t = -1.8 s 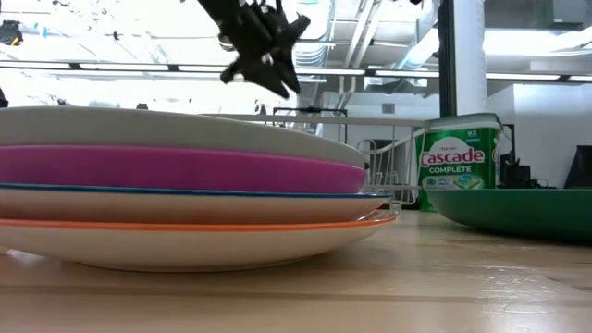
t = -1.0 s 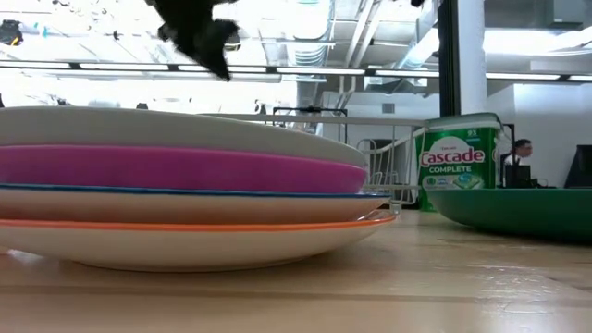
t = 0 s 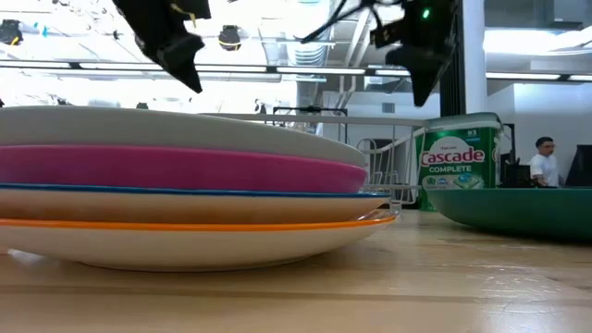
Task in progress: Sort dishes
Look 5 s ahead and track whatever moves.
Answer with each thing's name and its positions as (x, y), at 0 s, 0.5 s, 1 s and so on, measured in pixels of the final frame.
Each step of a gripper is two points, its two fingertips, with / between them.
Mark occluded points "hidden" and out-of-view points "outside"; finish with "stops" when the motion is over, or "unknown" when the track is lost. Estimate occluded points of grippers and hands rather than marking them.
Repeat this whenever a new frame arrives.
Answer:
white wire dish rack: (313, 164) (313, 164) (287, 164) stops
robot's left gripper: (195, 88)/(199, 91) (186, 103)/(188, 109) (181, 111)/(184, 115) (181, 95)/(183, 98) (186, 62)/(186, 62) (182, 57)/(181, 52) (175, 70)/(169, 65) (169, 71)/(159, 67) (134, 67)/(122, 58) (107, 37)/(84, 19) (51, 150)/(10, 147)
robot's right gripper: (421, 103)/(421, 103) (421, 134)/(421, 134) (398, 135)/(398, 135) (411, 130)/(411, 130) (422, 84)/(422, 84) (423, 33)/(423, 33) (408, 48)/(408, 48) (385, 116)/(385, 116) (384, 126)/(384, 126) (382, 108)/(382, 108) (377, 100)/(377, 100)

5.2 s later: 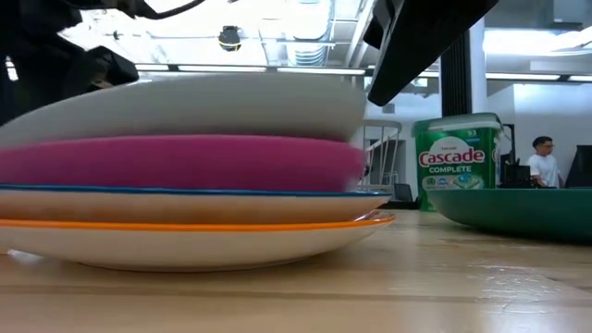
gray plate: (183, 120) (196, 117) (204, 116) (204, 116) (207, 117) (212, 119) (218, 121) (240, 126) (273, 132) (289, 130) (275, 113)
pink plate: (176, 170) (188, 167) (196, 166) (196, 166) (199, 166) (204, 168) (209, 170) (234, 170) (273, 170) (294, 168) (278, 150)
blue-rimmed white plate: (176, 210) (177, 210) (178, 210) (178, 210) (178, 210) (179, 210) (180, 210) (193, 209) (215, 209) (228, 208) (230, 208)
orange-rimmed white plate: (176, 239) (176, 239) (176, 239) (176, 239) (176, 239) (176, 239) (176, 239) (186, 237) (203, 235) (214, 234) (217, 233)
robot's left gripper: (55, 170)/(16, 169) (71, 172)/(36, 172) (71, 172)/(37, 172) (71, 172)/(37, 172) (73, 171)/(38, 172) (76, 171)/(41, 171) (84, 166)/(49, 166) (91, 167)/(58, 167) (104, 167)/(75, 167) (103, 167)/(73, 168) (115, 127)/(85, 122)
robot's right gripper: (378, 99)/(378, 99) (376, 92)/(376, 92) (375, 90)/(375, 90) (379, 58)/(378, 59) (365, 46)/(356, 57) (357, 91)/(347, 97) (370, 77)/(348, 88) (371, 103)/(347, 110) (364, 153)/(351, 151) (350, 138)/(348, 138) (307, 83)/(306, 84)

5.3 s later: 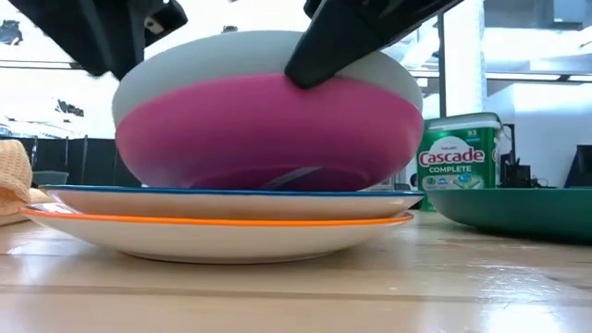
gray plate: (266, 103) (258, 94) (257, 96) (257, 97) (253, 92) (253, 92) (256, 97) (250, 96) (244, 95) (257, 97) (272, 52)
pink plate: (268, 140) (260, 132) (258, 134) (257, 136) (246, 159) (242, 176) (247, 178) (244, 179) (240, 180) (254, 182) (235, 179)
robot's left gripper: (132, 87)/(102, 76) (147, 58)/(108, 39) (160, 68)/(126, 56) (164, 97)/(130, 91) (130, 76)/(101, 67) (128, 58)/(97, 45) (149, 53)/(121, 41) (178, 62)/(113, 38) (186, 69)/(140, 55) (171, 65)/(165, 63) outside
robot's right gripper: (304, 83)/(302, 84) (293, 72)/(292, 73) (288, 68)/(287, 69) (289, 70)/(288, 71) (289, 69)/(288, 71) (287, 70)/(286, 72) (285, 68)/(285, 70) (278, 63)/(277, 64) (266, 59)/(265, 60) (266, 61)/(266, 63) outside

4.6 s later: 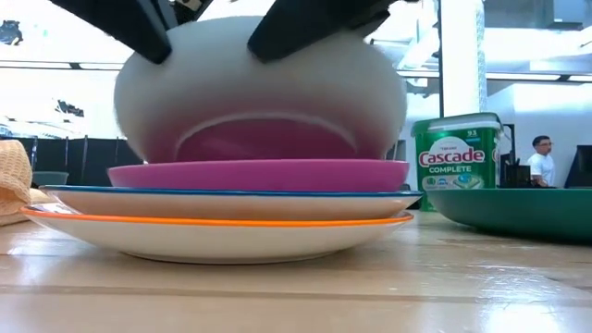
gray plate: (260, 97) (275, 41) (302, 13) hidden hidden hidden hidden hidden hidden hidden hidden
pink plate: (258, 182) (229, 179) stops
robot's left gripper: (174, 62)/(171, 61) outside outside outside outside outside outside outside outside outside outside
robot's right gripper: (269, 46)/(268, 50) outside outside outside outside outside outside outside outside outside outside

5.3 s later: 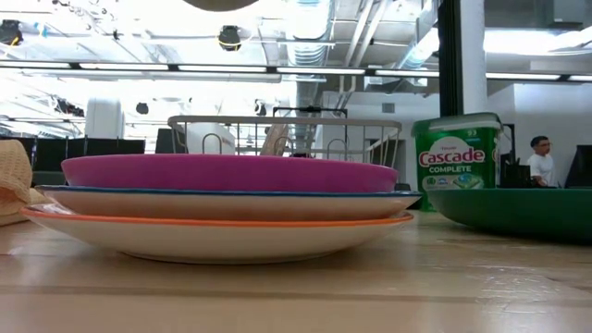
gray plate: (220, 1) hidden hidden hidden hidden hidden hidden hidden hidden hidden (302, 29)
robot's right gripper: outside outside outside outside outside outside outside outside outside outside/(434, 4) outside/(433, 6)

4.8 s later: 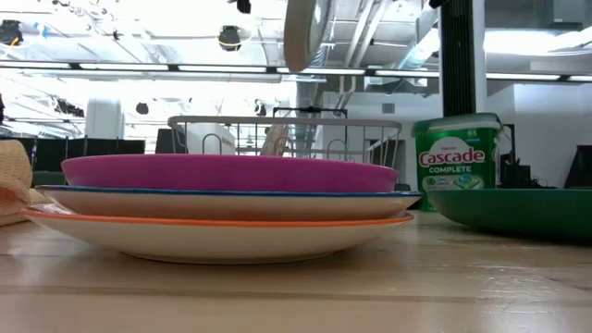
gray plate: (306, 18) (296, 46) (299, 47) (312, 73) (310, 103) (309, 119) (307, 123) (299, 136) (298, 138) (288, 136) (283, 132)
robot's left gripper: outside (301, 5)/(301, 5) outside (323, 30)/(323, 30) (320, 66)/(320, 66) (321, 69)/(321, 69) (322, 75)/(322, 75) (316, 88)/(316, 88) (313, 98)/(313, 98) (303, 100)/(306, 98) (292, 83)/(300, 76)
robot's right gripper: outside/(435, 4) (427, 6)/(428, 11) stops

